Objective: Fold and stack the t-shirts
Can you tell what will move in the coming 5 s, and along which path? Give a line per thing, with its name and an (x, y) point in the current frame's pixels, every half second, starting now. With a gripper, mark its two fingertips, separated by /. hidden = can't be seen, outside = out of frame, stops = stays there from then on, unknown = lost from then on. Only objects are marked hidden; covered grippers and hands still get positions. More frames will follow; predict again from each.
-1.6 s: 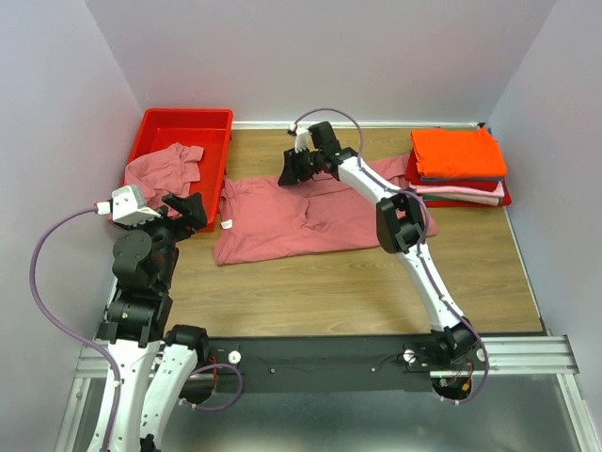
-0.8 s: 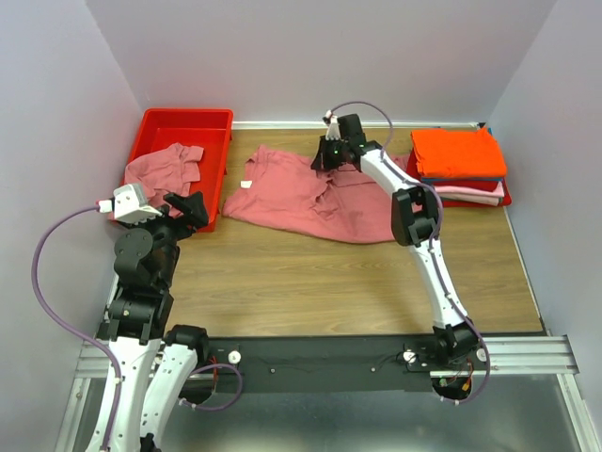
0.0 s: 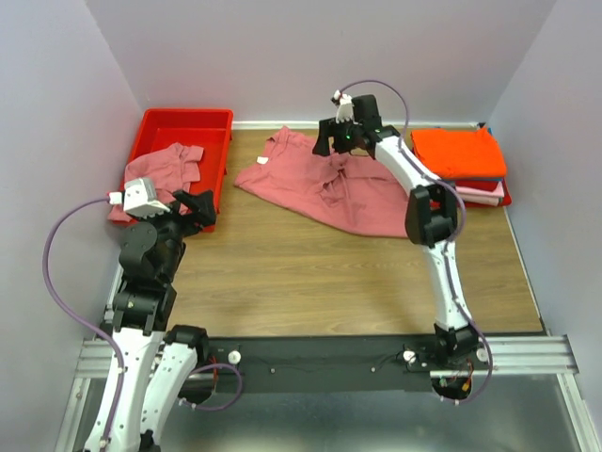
pink t-shirt with white tag: (329, 186) (329, 186) (329, 186) (326, 186) (320, 186) (317, 208) (319, 221) (321, 225) (322, 227) (327, 232) (330, 235)
robot's left gripper: (181, 201)/(211, 190) (187, 200)/(217, 194) (191, 203)/(221, 199) (191, 204)/(222, 201) (191, 205)/(222, 203) (188, 207)/(220, 204) (195, 206)/(227, 208) (236, 227)/(258, 229) (239, 229)/(260, 230) (257, 233)/(278, 236) (330, 291)/(347, 307)
robot's right gripper: (313, 151)/(332, 145) (365, 231)/(381, 208) (384, 246)/(400, 225) (387, 235)/(389, 232) (358, 233)/(358, 233) (311, 259)/(311, 259) (321, 288)/(321, 267) (403, 239)/(417, 231) (407, 249)/(412, 246) (419, 273)/(426, 269) (414, 246)/(433, 230)

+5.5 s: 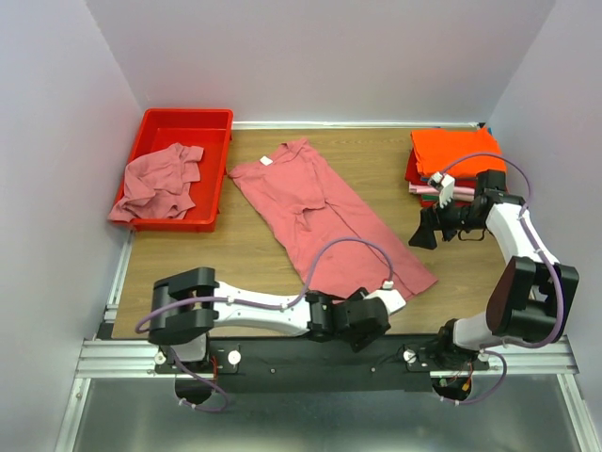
pink t-shirt with white tag: (330, 235) (330, 235) (330, 236) (329, 236) (326, 235) (322, 227) (315, 212) (310, 205) (307, 202) stops
robot's left gripper: (352, 317)/(367, 338) (348, 314)/(359, 331) (354, 321)/(356, 324) (351, 325)/(351, 325) (354, 323)/(354, 323) (347, 302)/(347, 302) (316, 244)/(316, 244) (292, 225)/(292, 225) (288, 219)/(288, 219) (277, 209)/(283, 210) (237, 161)/(261, 160)
robot's right gripper: (410, 242)/(426, 228) (408, 243)/(424, 229) (410, 250)/(424, 233) (425, 299)/(420, 272) (418, 292)/(415, 284) (412, 276)/(412, 276) (362, 207)/(362, 207) (342, 190)/(342, 190) (338, 187)/(338, 187) (328, 180)/(335, 171) (342, 179)/(365, 166)

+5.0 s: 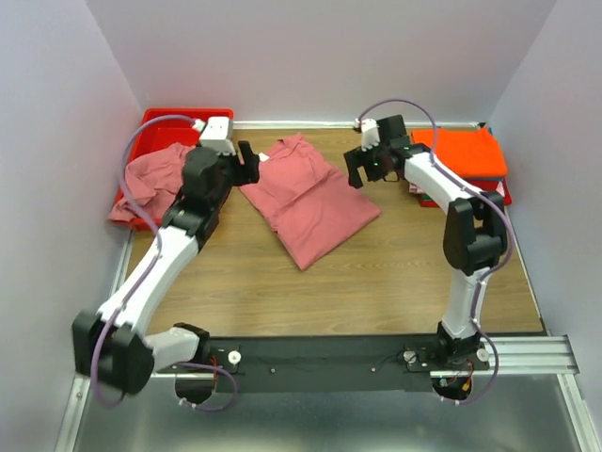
pink t-shirt with white tag: (306, 199) (306, 199) (329, 216) (341, 224) (340, 224) (340, 224) (339, 224) (340, 226) (345, 222) (346, 205) (346, 206)
robot's left gripper: (233, 157)/(259, 157) (247, 216)/(268, 216) (262, 221)/(281, 227) (324, 255)/(332, 282) (320, 272)/(319, 297) (321, 281)/(319, 294) (318, 287)/(318, 287) (315, 288)/(315, 288) (313, 278)/(313, 278) (308, 221)/(308, 221) (309, 229)/(309, 229)
robot's right gripper: (348, 183)/(371, 171) (364, 211)/(371, 209) (390, 252)/(393, 250) (399, 266)/(406, 236) (390, 276)/(389, 246) (388, 271)/(387, 241) (393, 281)/(387, 255) (394, 273)/(393, 273) (397, 252)/(397, 252) (392, 203)/(392, 203) (396, 213)/(396, 213)

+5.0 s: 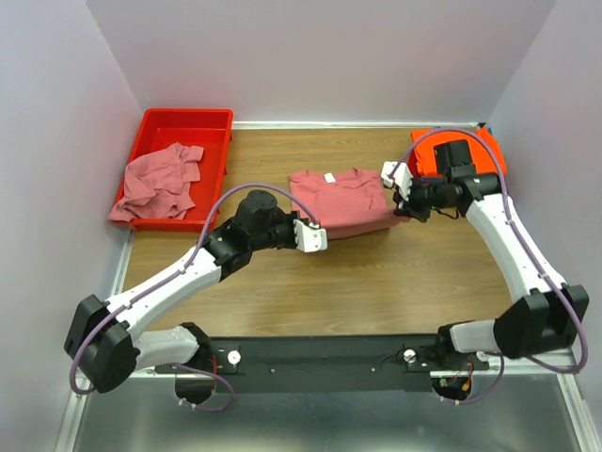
pink t-shirt with white tag: (346, 204) (348, 225) (352, 237) (348, 223) (346, 215) (346, 208) (346, 208) (346, 208) (346, 208) (340, 209) (330, 211)
robot's left gripper: (309, 226)/(309, 226) (318, 265)/(318, 265) (310, 242)/(310, 242) (307, 201)/(307, 201) (308, 187)/(308, 187) (285, 129)/(305, 147) (312, 159)/(316, 161) (311, 204)/(315, 205) (281, 167)/(296, 170) (227, 181)/(256, 185) (224, 192)/(254, 196)
robot's right gripper: (395, 211)/(395, 211) (404, 238)/(404, 238) (399, 225)/(399, 225) (388, 192)/(388, 192) (383, 184)/(383, 184) (375, 170)/(399, 156) (365, 175)/(365, 175) (386, 179)/(386, 179) (381, 180)/(398, 172) (378, 216)/(397, 209) (364, 222)/(371, 220)

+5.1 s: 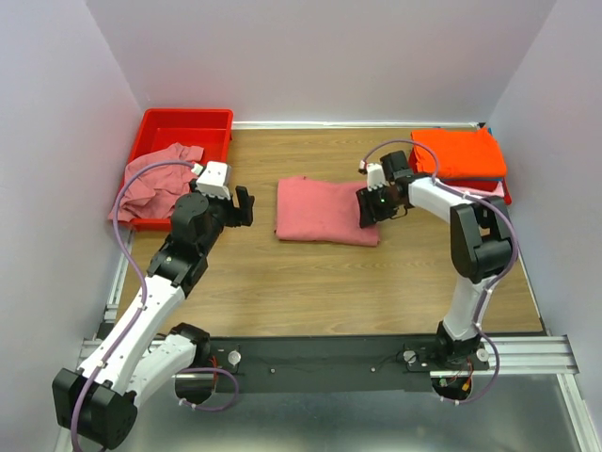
pink t-shirt with white tag: (327, 211) (327, 211) (327, 211) (323, 215) (351, 193) (375, 171) (395, 152) (415, 134) (440, 127) (451, 136) (453, 142)
robot's right gripper: (361, 225)/(374, 220) (371, 210)/(394, 209) (354, 194)/(375, 196) (355, 204)/(355, 204) (365, 168)/(365, 168) (389, 145)/(389, 145) (411, 119)/(411, 119) (426, 104)/(427, 104) (459, 94)/(459, 94) (476, 101)/(476, 101) (483, 108)/(483, 108)

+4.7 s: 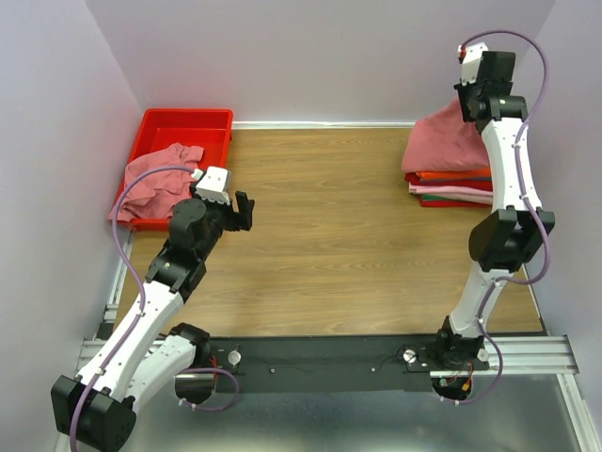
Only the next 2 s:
robot's right gripper: (474, 107)/(474, 107) (486, 108)/(486, 107) (490, 103)/(490, 103) (487, 100)/(515, 88) (450, 107)/(487, 91)

